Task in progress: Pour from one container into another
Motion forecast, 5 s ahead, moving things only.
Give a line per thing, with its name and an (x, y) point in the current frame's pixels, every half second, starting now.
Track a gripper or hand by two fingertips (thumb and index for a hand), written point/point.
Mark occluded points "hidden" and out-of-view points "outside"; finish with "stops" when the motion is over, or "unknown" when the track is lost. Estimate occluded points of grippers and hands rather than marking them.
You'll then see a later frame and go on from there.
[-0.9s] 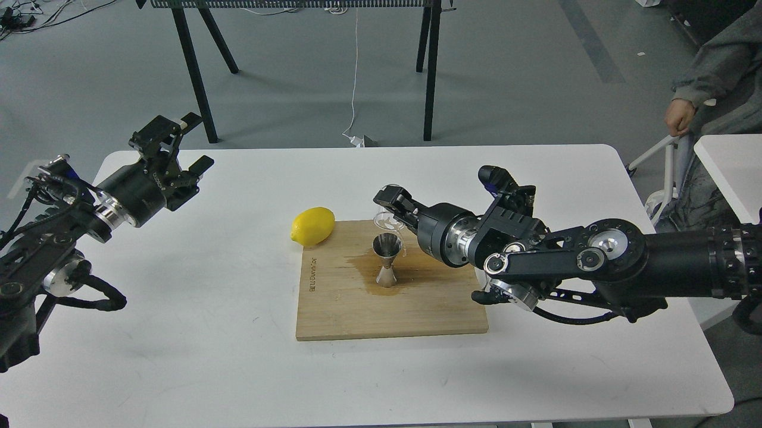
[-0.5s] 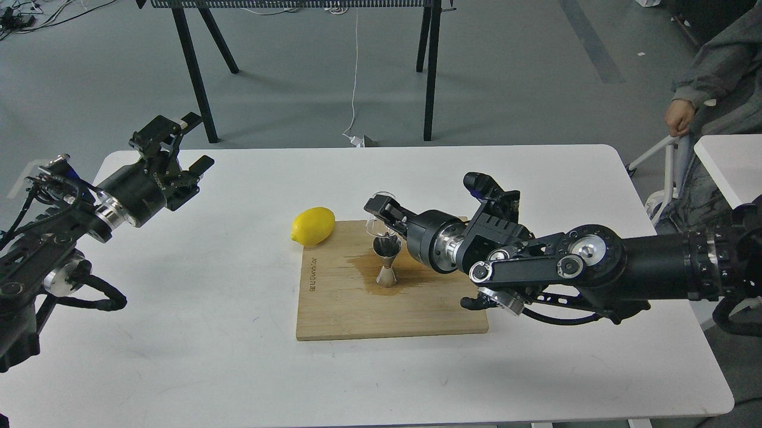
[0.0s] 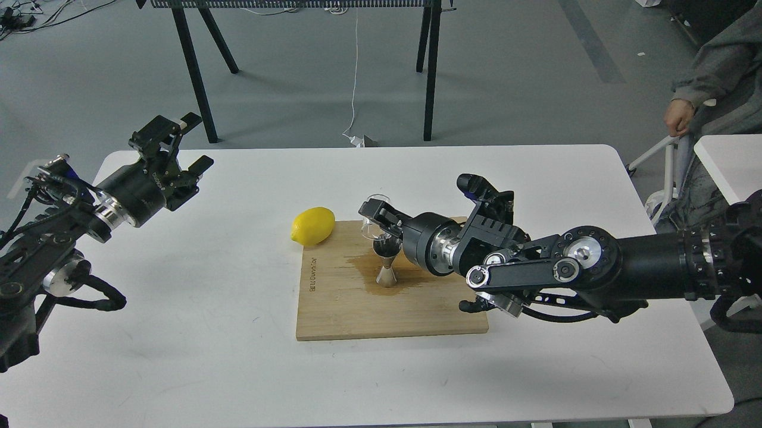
small clear glass cup: (376, 216) (379, 213) (382, 208) (385, 202) (406, 208) (485, 195) (571, 211) (590, 246) (588, 257) (581, 261) (579, 265)
person's hand: (682, 127)/(674, 136) (682, 127)/(674, 136) (682, 127)/(673, 136) (681, 127)/(673, 136) (690, 126)/(683, 136) (701, 116)/(695, 125) (682, 99)/(674, 108) (673, 83)/(665, 91) (688, 135)/(689, 145) (700, 166)/(706, 177) outside
robot's right gripper: (364, 207)/(381, 220) (366, 206)/(384, 216) (366, 207)/(385, 215) (369, 199)/(388, 209) (399, 186)/(406, 207) (499, 172)/(485, 193) (589, 195)/(564, 207) (602, 239)/(577, 242) (605, 254)/(579, 255) (594, 256)/(567, 257) (597, 259)/(568, 260)

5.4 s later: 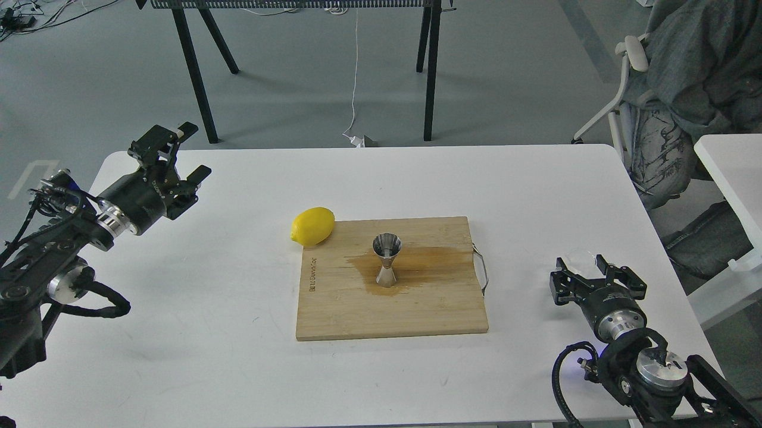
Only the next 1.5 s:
robot's right gripper: (606, 259)/(559, 262) (615, 264)/(564, 268) (644, 152)/(585, 176) (606, 92)/(554, 128)

